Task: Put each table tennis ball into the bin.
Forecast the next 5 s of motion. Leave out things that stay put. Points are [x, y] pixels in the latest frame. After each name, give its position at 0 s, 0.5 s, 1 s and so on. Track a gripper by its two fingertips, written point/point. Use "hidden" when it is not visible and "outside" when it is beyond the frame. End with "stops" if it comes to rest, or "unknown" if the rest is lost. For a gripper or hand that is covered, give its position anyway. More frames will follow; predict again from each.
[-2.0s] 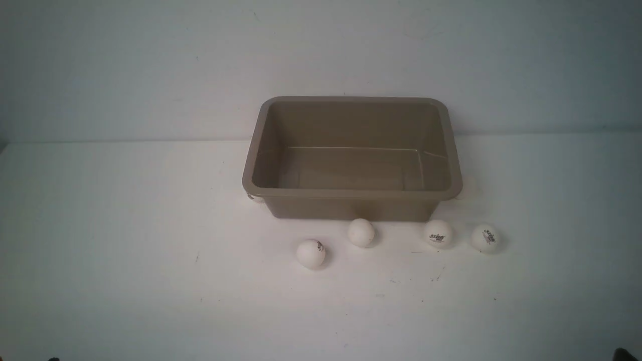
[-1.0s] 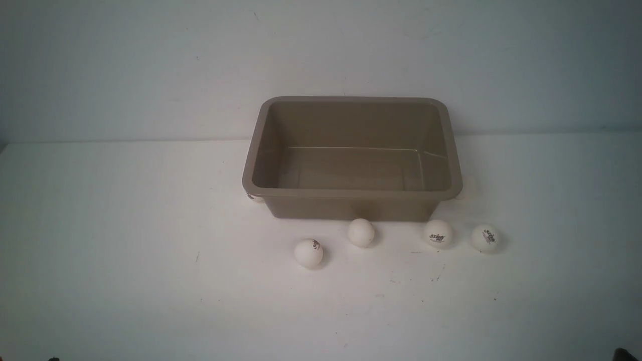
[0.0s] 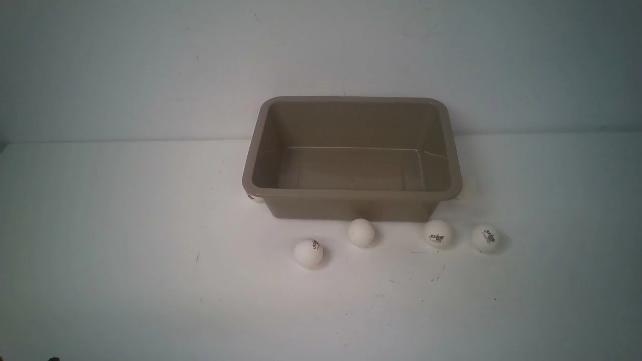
robot's left gripper: outside outside outside [44, 355]/[79, 349] [21, 312]/[56, 309] [61, 304]/[102, 319] [33, 281]/[76, 297] [29, 273]/[73, 290] stops
robot's right gripper: outside outside outside outside outside outside outside [545, 237]/[583, 205] [494, 214]/[523, 192] [481, 237]/[507, 218] [474, 241]/[500, 223]

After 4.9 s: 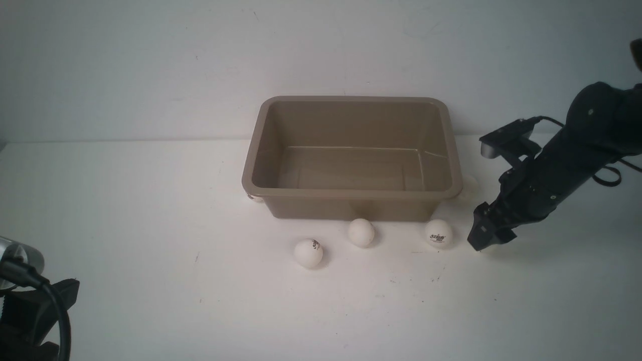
white table tennis ball: [487, 239] [487, 239] [487, 241] [486, 209] [462, 159] [425, 142] [417, 163] [412, 164] [412, 160] [410, 165] [409, 170]
robot's right gripper: [475, 243]/[501, 225] [478, 236]/[496, 224] [481, 240]/[494, 231] [481, 228]/[495, 219] [470, 132]/[485, 123] [417, 142]/[430, 134] [432, 116]/[462, 95] [485, 137]/[512, 120] [479, 165]/[502, 146] [474, 184]/[484, 158] [462, 191]/[473, 166]

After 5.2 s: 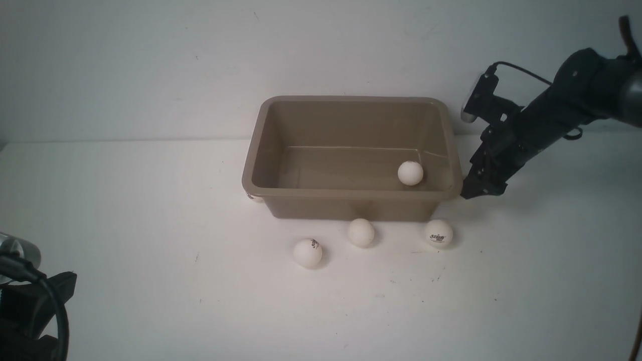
white table tennis ball: [410, 172] [409, 170] [407, 168] [408, 165] [407, 149] [395, 148] [381, 149] [371, 150] [374, 151] [377, 151] [379, 151]
white table tennis ball: [465, 189] [482, 162] [477, 138] [400, 144] [369, 200] [325, 199] hidden hidden hidden hidden hidden
robot's right gripper: [462, 192]/[473, 167] [460, 186]/[467, 172] [482, 129]/[494, 114] [402, 126]/[413, 113] [431, 67]/[456, 44] [507, 54]/[540, 31] [542, 198]/[576, 169] [480, 248]/[514, 230] [448, 254]/[480, 244] [439, 241]/[468, 227] [428, 239]/[456, 226]

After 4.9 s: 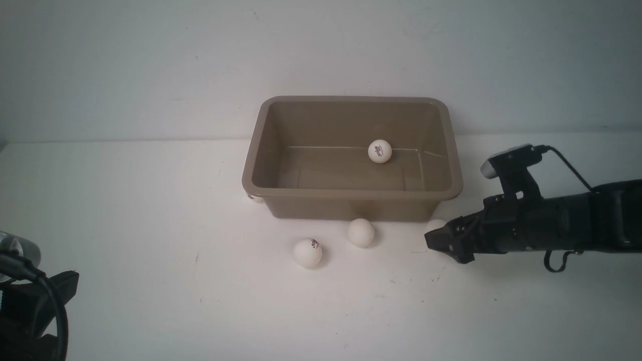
white table tennis ball: [438, 234] [432, 231] [434, 219] [443, 200] [451, 180] [423, 142] [394, 156] [362, 170] [329, 158] [306, 150] [324, 150]
robot's left gripper: [28, 266]/[73, 281] [28, 266]/[73, 281] [28, 266]/[73, 281] [28, 266]/[73, 281] [28, 266]/[73, 281] [29, 266]/[73, 281] [29, 266]/[73, 281] [29, 266]/[73, 281] [30, 265]/[75, 281] [103, 246]/[139, 265] [126, 233]/[159, 254]
robot's right gripper: [430, 237]/[458, 224] [415, 246]/[439, 234] [435, 228]/[452, 218] [459, 213]/[476, 198] [448, 196]/[464, 182] [415, 125]/[432, 113] [403, 126]/[426, 110] [438, 122]/[461, 96] [455, 194]/[474, 171] [426, 235]/[443, 206] [365, 253]/[384, 221]

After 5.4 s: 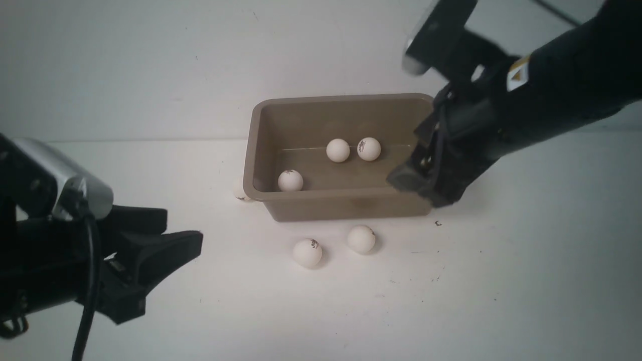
robot's left gripper: [167, 223]/[195, 243] [206, 245]/[232, 262] [160, 216]/[195, 229] [115, 243]/[156, 251] [222, 221]/[258, 237] [277, 224]/[312, 244] [292, 230]/[326, 249] [301, 237]/[335, 254] [297, 236]/[330, 252] [306, 236]/[322, 244] [306, 236]/[321, 243]
robot's right gripper: [395, 181]/[417, 142] [427, 123]/[456, 81] [428, 118]/[458, 75] [424, 105]/[455, 61] [423, 102]/[454, 58] [426, 101]/[456, 56] [430, 100]/[459, 54] [430, 100]/[459, 54] [430, 100]/[459, 54] [433, 98]/[462, 52] [435, 98]/[463, 51]

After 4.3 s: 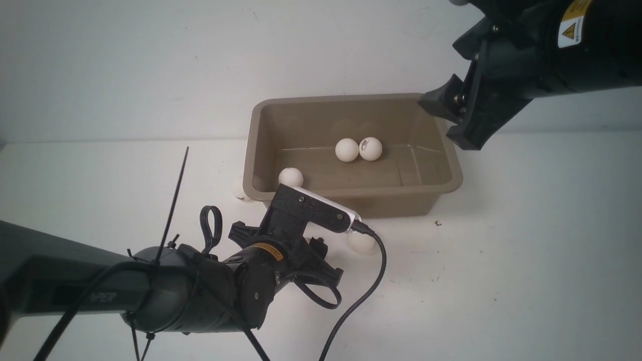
robot's left gripper: [301, 235]/[324, 246] [306, 236]/[322, 244] [315, 223]/[319, 225] [318, 238]/[333, 248] [305, 254]/[339, 273] [264, 258]/[297, 271] [255, 247]/[286, 259] [252, 260]/[283, 272] [258, 268]/[279, 277] [288, 180]/[312, 197] [317, 128]/[339, 144]

